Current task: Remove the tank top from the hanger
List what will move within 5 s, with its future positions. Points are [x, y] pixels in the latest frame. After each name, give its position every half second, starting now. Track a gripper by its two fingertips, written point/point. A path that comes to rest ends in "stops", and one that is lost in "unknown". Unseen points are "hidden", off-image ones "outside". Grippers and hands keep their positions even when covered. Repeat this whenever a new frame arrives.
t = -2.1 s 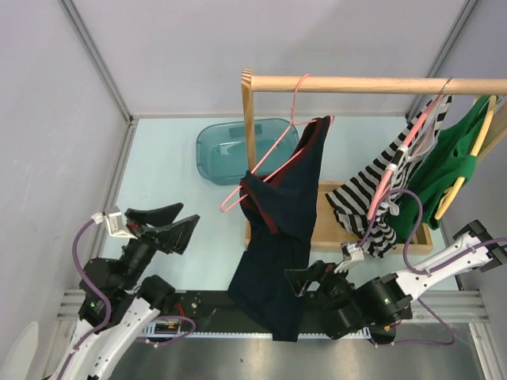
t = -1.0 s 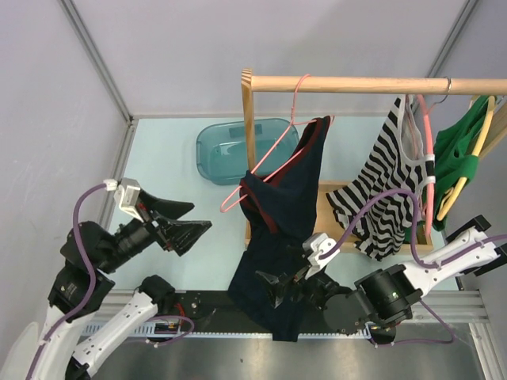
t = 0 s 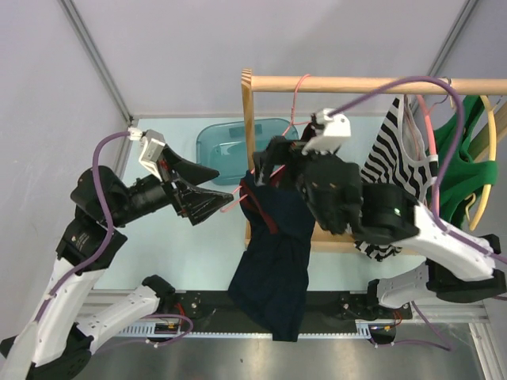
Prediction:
navy tank top with red trim: [278, 240] [278, 240] [277, 240] [282, 238] [290, 237] [298, 238] [306, 251] [310, 257] [314, 262] [313, 265] [311, 269]
thin pink wire hanger: [280, 151] [277, 152] [273, 152] [288, 161] [313, 174] [335, 188] [343, 207] [348, 217] [354, 234] [363, 234] [361, 198]
robot's left gripper: [220, 172]/[233, 194] [217, 185]/[228, 208] [219, 202]/[221, 226] [218, 197]/[221, 220] [251, 187]/[253, 204] [264, 154]/[282, 170] [291, 156]/[316, 173] [293, 155]/[302, 160] [284, 155]/[284, 155] [279, 163]/[279, 163] [293, 190]/[294, 191]
robot's right gripper: [254, 152]/[291, 152] [258, 148]/[277, 149] [264, 142]/[271, 143] [272, 145]/[272, 145] [301, 145]/[301, 145] [346, 187]/[346, 187] [351, 209]/[351, 209] [356, 220]/[356, 220] [381, 257]/[381, 257] [383, 254]/[383, 254] [360, 201]/[360, 201]

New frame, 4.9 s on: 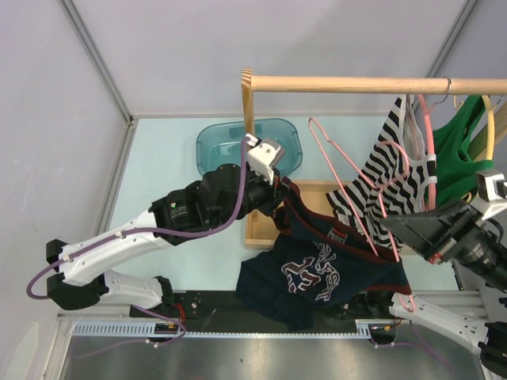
navy tank top with red trim: [314, 268] [301, 273] [297, 275] [297, 275] [295, 275] [292, 278] [282, 286] [275, 277] [259, 255] [213, 220] [212, 245]
thin pink wire hanger: [368, 203] [342, 187] [330, 181] [329, 178] [329, 174] [327, 166] [319, 154] [321, 148] [324, 156] [326, 157] [316, 145]
robot's left gripper: [291, 188]/[291, 188] [280, 181]/[296, 197] [306, 218]/[308, 261] [337, 247]/[343, 275] [338, 253]/[338, 255] [313, 264]/[313, 264] [292, 286]/[292, 286] [251, 222]/[251, 222] [195, 178]/[195, 178] [142, 107]/[142, 107] [192, 177]/[192, 177]
robot's right gripper: [379, 216]/[379, 216] [344, 188]/[344, 188] [332, 179]/[332, 179] [332, 178]/[332, 178] [332, 174]/[332, 174] [334, 164]/[334, 164] [315, 147]/[315, 147] [318, 141]/[318, 141] [322, 151]/[322, 151] [323, 151]/[323, 151] [314, 162]/[318, 164]

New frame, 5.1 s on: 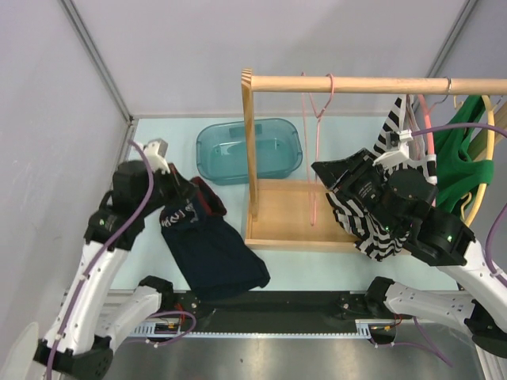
navy tank top with red trim: [213, 249] [213, 250] [213, 250] [213, 250] [211, 248] [204, 241] [230, 194] [216, 136] [252, 142] [245, 151] [244, 150]
robot's left gripper: [197, 186]/[197, 186] [222, 234]/[223, 234] [224, 239]/[246, 237] [226, 255]/[252, 255] [229, 253]/[241, 251] [227, 240]/[227, 240] [219, 162]/[219, 162] [227, 103]/[227, 103] [251, 110]/[251, 110] [236, 131]/[240, 129] [213, 129]/[236, 121]
robot's right gripper: [313, 163]/[318, 166] [316, 164]/[322, 166] [319, 163]/[325, 166] [324, 171]/[329, 173] [329, 175]/[334, 178] [316, 174]/[330, 180] [321, 166]/[339, 169] [329, 164]/[346, 165] [336, 160]/[352, 159] [333, 162]/[351, 161] [348, 148]/[373, 144]

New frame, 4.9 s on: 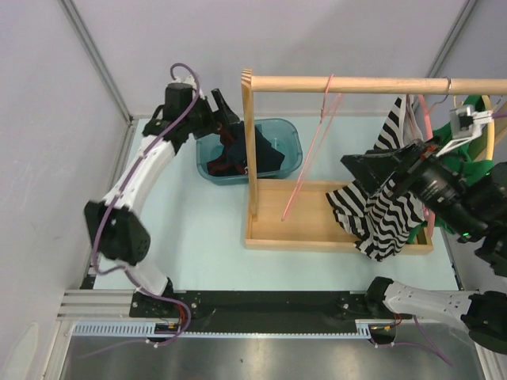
black and white striped tank top: [386, 188] [386, 188] [386, 188] [383, 185] [380, 184] [379, 181] [379, 179] [375, 198] [361, 228] [344, 242] [341, 241]
thick pink hanger with metal hook: [425, 153] [425, 153] [425, 153] [423, 148] [421, 146] [420, 143] [420, 150] [408, 183] [381, 229] [356, 256] [352, 257]
green tank top: [455, 168] [455, 168] [455, 168] [451, 172] [448, 176] [447, 177] [448, 176] [445, 175] [440, 176] [436, 179] [436, 179]
robot's left gripper: [216, 128]/[238, 119] [213, 166]/[232, 167] [239, 207]/[248, 224] [238, 215]/[246, 233] [234, 221]/[239, 242] [252, 241]/[251, 268] [256, 234]/[258, 260] [243, 221]/[255, 243] [225, 213]/[243, 224] [269, 232]/[285, 244] [277, 223]/[291, 228]
robot's right gripper: [340, 155]/[362, 150] [407, 129]/[442, 134] [410, 143]/[442, 149] [415, 137]/[449, 147] [405, 137]/[422, 141] [408, 138]/[412, 139] [412, 139]/[416, 140] [412, 179]/[416, 179] [369, 233]/[372, 232] [344, 256]/[346, 256] [341, 259]/[343, 259]

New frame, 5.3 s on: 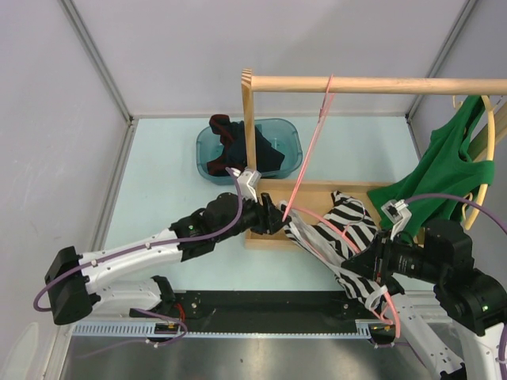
black and white striped tank top: [341, 241] [340, 241] [341, 241] [344, 241] [347, 243] [350, 241] [354, 228] [355, 213] [348, 225] [324, 241] [258, 233]
thick pink hanger with metal hook: [351, 258] [352, 261] [352, 265] [355, 270] [363, 267] [380, 233] [388, 172] [379, 133] [377, 134] [374, 144] [370, 149]
robot's left gripper: [278, 215]/[290, 218] [283, 214]/[283, 214] [275, 212]/[275, 212] [279, 212]/[279, 212] [284, 216]/[284, 216] [293, 239]/[293, 239] [292, 237]/[292, 237] [294, 232]/[294, 232] [288, 233]/[288, 233] [269, 238]/[269, 238] [206, 194]/[206, 194]
robot's right gripper: [341, 262]/[343, 261] [342, 267]/[343, 266] [351, 279]/[353, 277] [356, 283]/[357, 282] [362, 289]/[363, 287] [373, 246]/[375, 245] [376, 171]/[379, 171] [364, 130]/[367, 131] [361, 135]/[371, 137] [374, 158]/[403, 160] [392, 185]/[423, 184]

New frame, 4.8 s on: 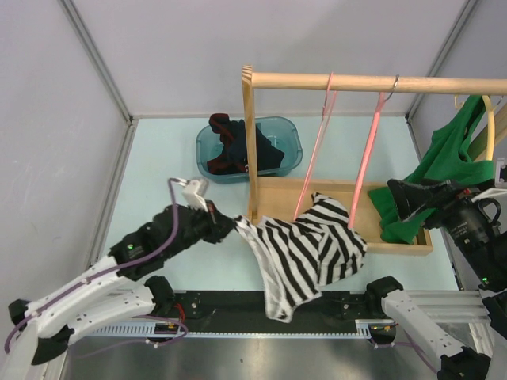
black and white striped tank top: [304, 250] [232, 223] [224, 222] [210, 219] [208, 213] [200, 225] [193, 236] [187, 246] stops
thick pink hanger with metal hook: [368, 153] [368, 147] [365, 147] [369, 150] [373, 151] [376, 150] stops
robot's left gripper: [236, 220]/[236, 220] [180, 167]/[181, 167] [165, 163]/[165, 163] [154, 164]/[154, 164] [119, 155]/[119, 155] [143, 158]/[143, 158] [203, 201]/[203, 201] [199, 229]/[200, 229] [195, 246]/[214, 231] [189, 248]/[205, 223] [191, 266]/[203, 240]
robot's right gripper: [389, 176]/[420, 176] [394, 191]/[424, 190] [396, 197]/[428, 194] [394, 199]/[425, 196] [393, 201]/[425, 198] [390, 201]/[421, 198] [384, 203]/[415, 199] [382, 207]/[412, 203] [378, 208]/[407, 204] [376, 210]/[405, 206] [376, 212]/[405, 208]

